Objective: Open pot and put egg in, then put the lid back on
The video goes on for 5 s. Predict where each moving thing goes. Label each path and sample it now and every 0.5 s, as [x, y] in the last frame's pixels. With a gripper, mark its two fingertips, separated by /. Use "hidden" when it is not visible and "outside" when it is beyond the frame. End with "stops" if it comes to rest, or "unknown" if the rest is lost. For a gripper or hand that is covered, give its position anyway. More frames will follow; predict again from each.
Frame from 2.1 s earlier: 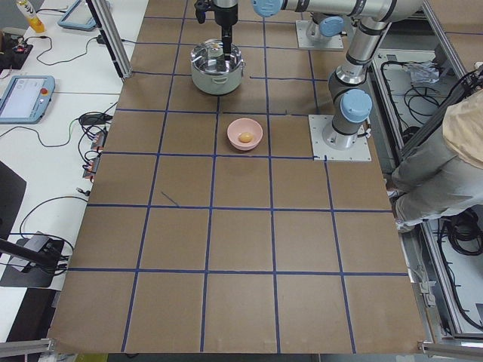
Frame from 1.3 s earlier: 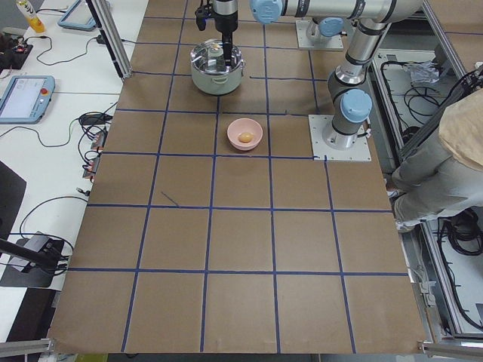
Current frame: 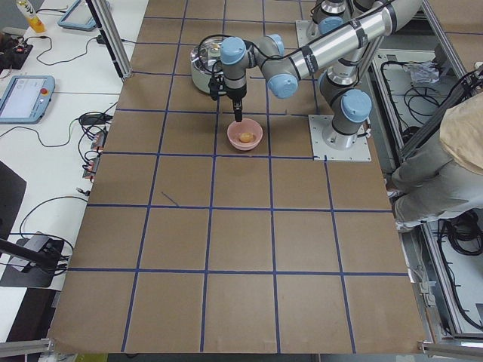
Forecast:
robot's left gripper: [239, 121]/[238, 104] [244, 130]/[242, 114] [247, 134]/[244, 118] [249, 139]/[246, 123] [249, 141]/[245, 126] [249, 144]/[245, 129] [247, 146]/[243, 131] stops
robot's right gripper: outside outside outside outside outside outside outside [214, 8]/outside [212, 22]/[211, 12] [214, 35]/[213, 24] [213, 40]/[211, 29]

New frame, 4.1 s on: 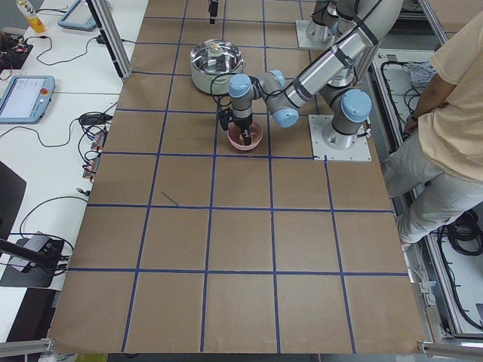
brown egg: [245, 137] [245, 138] [245, 138] [245, 138] [244, 138] [243, 137] [239, 129] [234, 120] [230, 110] [228, 97] [226, 84]
glass pot lid: [216, 55] [216, 55] [216, 55] [216, 55] [216, 55] [216, 55] [216, 55] [216, 54] [216, 52] [215, 45] [214, 38]
robot's left gripper: [248, 146]/[244, 133] [249, 146]/[245, 133] [249, 146]/[245, 133] [249, 145]/[246, 135] [248, 144]/[246, 136] [246, 143]/[244, 135] [242, 138]/[240, 130] [238, 127]/[235, 119] [234, 114]/[232, 106] [232, 102]/[230, 94] [229, 91]/[227, 82]
robot's right gripper: [212, 26]/[211, 16] [215, 37]/[214, 26] [212, 42]/[211, 30] [213, 47]/[209, 35] [214, 50]/[209, 38] [216, 54]/[211, 44] [215, 54]/[212, 46] [216, 55]/[212, 48] [217, 56]/[213, 49] [216, 54]/[213, 48] [216, 43]/[212, 36]

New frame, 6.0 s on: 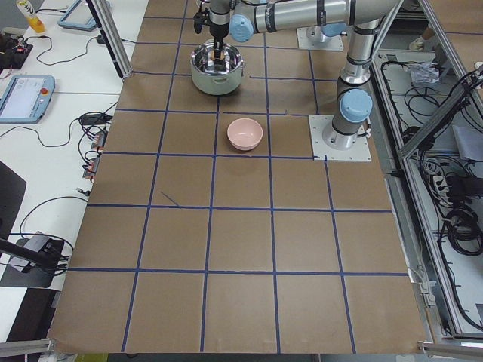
robot's left gripper: [218, 63]/[219, 56] [214, 64]/[215, 56] [216, 67]/[216, 60] [215, 66]/[216, 59] [213, 60]/[215, 48] [219, 60]/[220, 46] [230, 56]/[230, 41] [227, 58]/[227, 43] [219, 65]/[220, 49] stops
robot's right gripper: outside outside outside outside outside outside [215, 6]/outside [215, 31]/[214, 25] [214, 44]/[214, 38] [213, 47]/[213, 40] [215, 49]/[214, 42]

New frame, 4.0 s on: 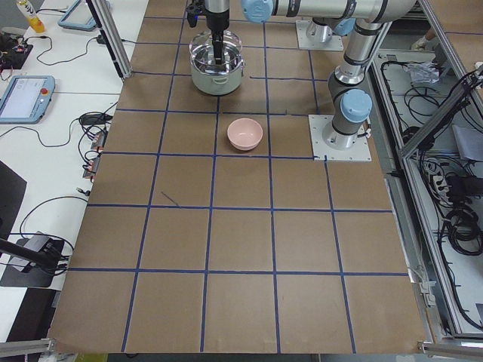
glass pot lid: [216, 46] [216, 48] [217, 50] [217, 52] [217, 53] stops
robot's right gripper: [214, 44]/[214, 38] [213, 47]/[213, 40] [215, 49]/[214, 42] [217, 52]/[216, 45] [216, 52]/[215, 46] [214, 54]/[213, 47] [213, 54]/[213, 47] [213, 54]/[213, 47] [213, 54]/[212, 45] [212, 52]/[211, 42] [206, 31]/[206, 19]

